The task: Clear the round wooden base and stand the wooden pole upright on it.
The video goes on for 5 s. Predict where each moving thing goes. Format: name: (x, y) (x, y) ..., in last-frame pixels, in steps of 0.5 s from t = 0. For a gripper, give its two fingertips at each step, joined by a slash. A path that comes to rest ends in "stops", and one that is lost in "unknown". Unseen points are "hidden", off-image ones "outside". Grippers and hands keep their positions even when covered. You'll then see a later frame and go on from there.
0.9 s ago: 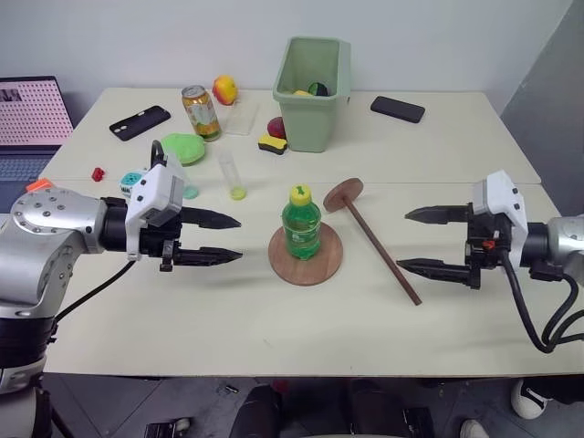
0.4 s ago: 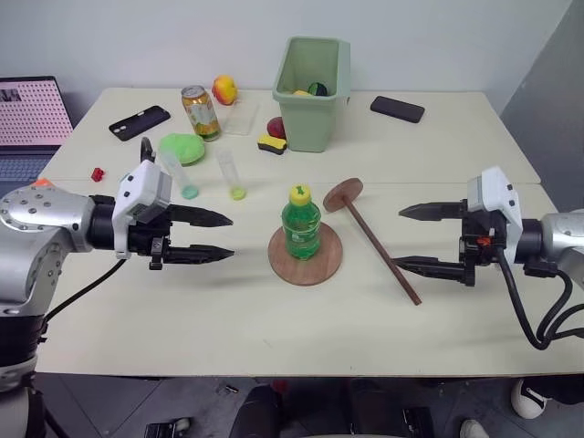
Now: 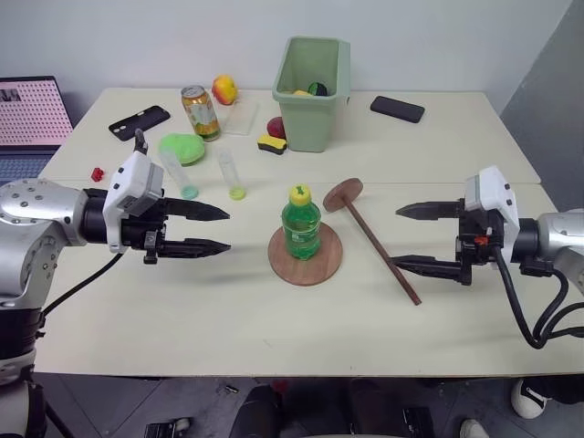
green plastic bottle with yellow cap: (300, 225) (300, 225) (300, 225) (296, 225) (314, 219) (363, 203) (411, 187) (448, 176) (460, 183) stops
left gripper: (230, 216)/(231, 246) (231, 219)/(232, 250) (231, 223)/(232, 253) (231, 219)/(232, 250) (237, 213)/(239, 243) (252, 199)/(256, 230) (268, 186)/(273, 218) (273, 188)/(278, 219) (271, 191)/(275, 222) (266, 193)/(270, 224) (254, 193)/(257, 224)
right gripper: (395, 213)/(387, 259) (360, 213)/(350, 256) (321, 214)/(304, 247) (304, 213)/(286, 244) (311, 209)/(293, 233) (358, 196)/(340, 214) (405, 182)/(387, 195) (443, 172)/(425, 179) (450, 184)/(431, 194) (460, 189)/(434, 202) (457, 196)/(431, 224)

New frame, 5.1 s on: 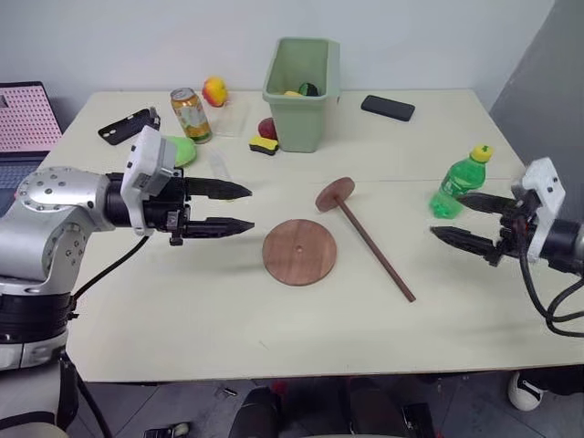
wooden pole with round top: (363, 226) (363, 226) (363, 226) (347, 201) (308, 145) (288, 135) (275, 160) (280, 159) (289, 175) stops
left gripper: (252, 193)/(255, 224) (247, 201)/(249, 233) (248, 201)/(251, 232) (248, 201)/(251, 233) (244, 198)/(248, 228) (238, 211)/(241, 241) (232, 224)/(235, 255) (235, 226)/(235, 257) (234, 226)/(235, 256) (234, 224)/(234, 256) (235, 220)/(235, 251)
right gripper: (455, 197)/(430, 229) (372, 212)/(354, 240) (370, 225)/(354, 243) (350, 210)/(342, 218) (305, 168)/(297, 175) (282, 160)/(274, 167) (271, 182)/(264, 188) (276, 180)/(268, 186) (282, 193)/(276, 199) (284, 193)/(277, 199) (306, 212)/(294, 231)

